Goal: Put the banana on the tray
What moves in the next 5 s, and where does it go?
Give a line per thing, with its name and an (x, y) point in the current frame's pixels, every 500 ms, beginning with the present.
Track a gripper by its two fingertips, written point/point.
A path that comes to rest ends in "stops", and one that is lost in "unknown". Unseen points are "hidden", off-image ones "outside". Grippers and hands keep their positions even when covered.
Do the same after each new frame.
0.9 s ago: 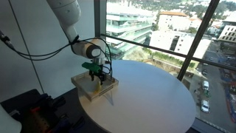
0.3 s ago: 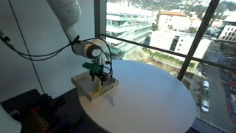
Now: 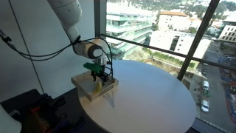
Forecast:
gripper: (103, 86)/(95, 82) (104, 85)/(97, 81) (105, 83)/(98, 79) (106, 80)/(99, 76) (106, 78)/(99, 73) (104, 77)/(98, 72) (103, 75)/(97, 70) (103, 74)/(96, 69) (102, 73)/(95, 68) (100, 73)/(94, 68) (100, 74)/(93, 68)

